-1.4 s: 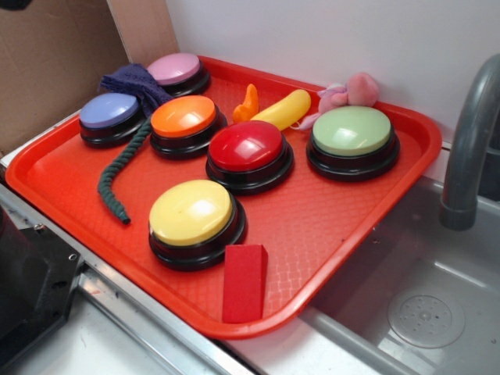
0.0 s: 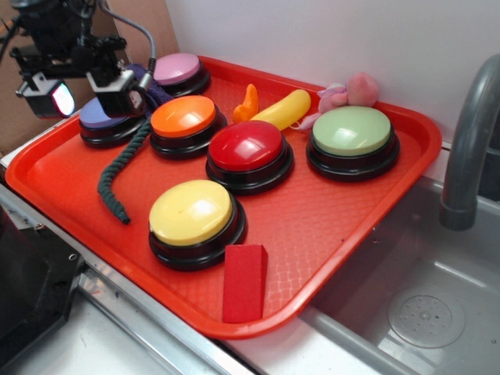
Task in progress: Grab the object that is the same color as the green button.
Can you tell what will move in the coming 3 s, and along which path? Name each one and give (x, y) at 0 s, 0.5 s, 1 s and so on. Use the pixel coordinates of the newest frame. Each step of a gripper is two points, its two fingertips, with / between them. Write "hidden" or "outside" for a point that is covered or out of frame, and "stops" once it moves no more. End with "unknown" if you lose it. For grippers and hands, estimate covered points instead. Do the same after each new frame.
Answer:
dark green rope: (123, 159) (123, 159) (123, 159) (123, 159) (117, 162) (112, 110) (109, 80)
robot's right gripper: (70, 113)/(126, 110) (86, 164)/(139, 159) (94, 186)/(144, 181) (103, 185)/(132, 181) (105, 185)/(121, 183) (104, 150)/(119, 149) (84, 39)/(99, 39)

